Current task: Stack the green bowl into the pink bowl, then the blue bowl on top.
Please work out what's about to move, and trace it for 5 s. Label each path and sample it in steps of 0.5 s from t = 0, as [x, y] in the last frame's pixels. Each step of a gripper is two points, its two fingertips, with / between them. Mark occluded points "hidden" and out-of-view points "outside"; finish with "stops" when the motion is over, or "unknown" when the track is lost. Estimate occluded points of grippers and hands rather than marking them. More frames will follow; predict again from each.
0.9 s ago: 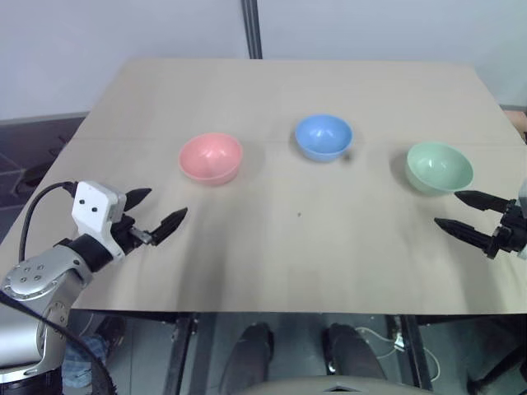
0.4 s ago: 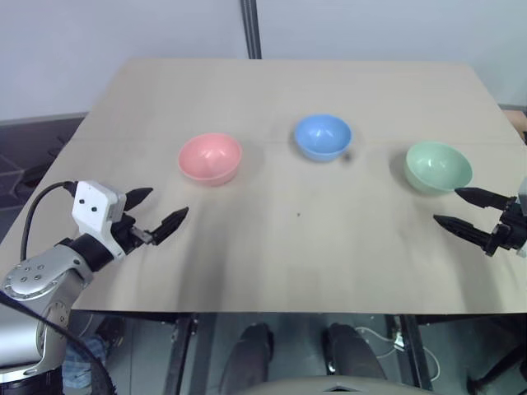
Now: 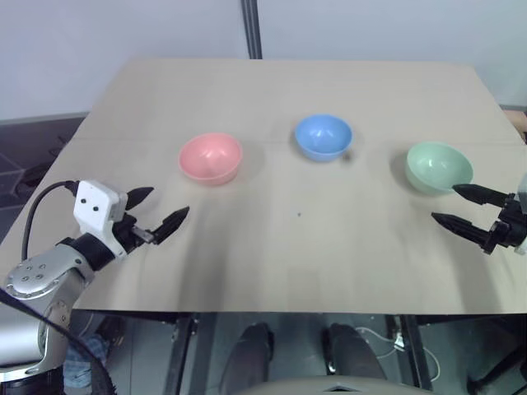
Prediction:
pink bowl: [211, 158] [211, 158] [211, 158] [211, 158] [204, 156] [283, 186] [306, 202] [309, 210] stops
left gripper: [154, 188]/[189, 207] [168, 156]/[203, 180] [177, 160]/[208, 186] [200, 165]/[221, 195] [204, 175]/[210, 187] [272, 209]/[276, 219] [293, 207]/[289, 234] [286, 170]/[286, 215] [196, 157]/[220, 188] [203, 178]/[220, 218] [213, 180]/[225, 222]
right gripper: [452, 187]/[431, 214] [436, 185]/[419, 215] [429, 179]/[413, 215] [433, 172]/[416, 210] [445, 172]/[425, 210] [448, 172]/[429, 209] [444, 174]/[425, 211] [441, 177]/[421, 212] [450, 170]/[423, 198] [434, 161]/[411, 191] [437, 188]/[431, 198]

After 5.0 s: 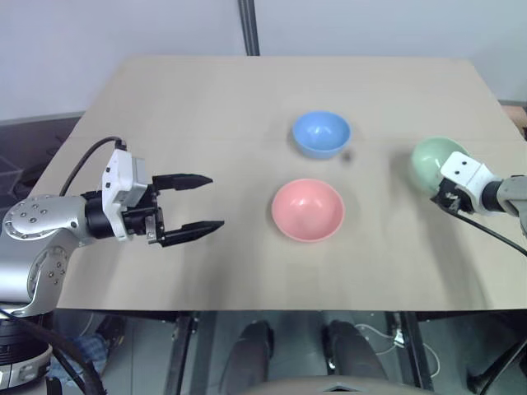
green bowl: [441, 166] [400, 161] [332, 195] [307, 209] [304, 208] [301, 207] [301, 207] [301, 207] [301, 207] [306, 206] [308, 205]
blue bowl: [320, 133] [320, 133] [320, 133] [320, 133] [317, 132] [315, 131] [311, 139] [305, 158] [298, 178] [306, 197] [308, 197]
left gripper: [213, 180]/[225, 222] [215, 181]/[225, 224] [218, 182]/[228, 225] [219, 184]/[228, 226] [211, 185]/[224, 226] [195, 180]/[214, 218] [188, 174]/[210, 210] [194, 167]/[214, 205] [199, 161]/[217, 199] [189, 172]/[210, 208] [176, 187]/[199, 219]
right gripper: [437, 188]/[431, 198] [397, 183]/[385, 193] [333, 203]/[332, 225] [328, 166]/[325, 190] [325, 138]/[318, 154] [311, 146]/[306, 155] [309, 158]/[304, 168] [307, 178]/[299, 193] [305, 197]/[295, 217] [365, 179]/[361, 204] [436, 187]/[428, 209]

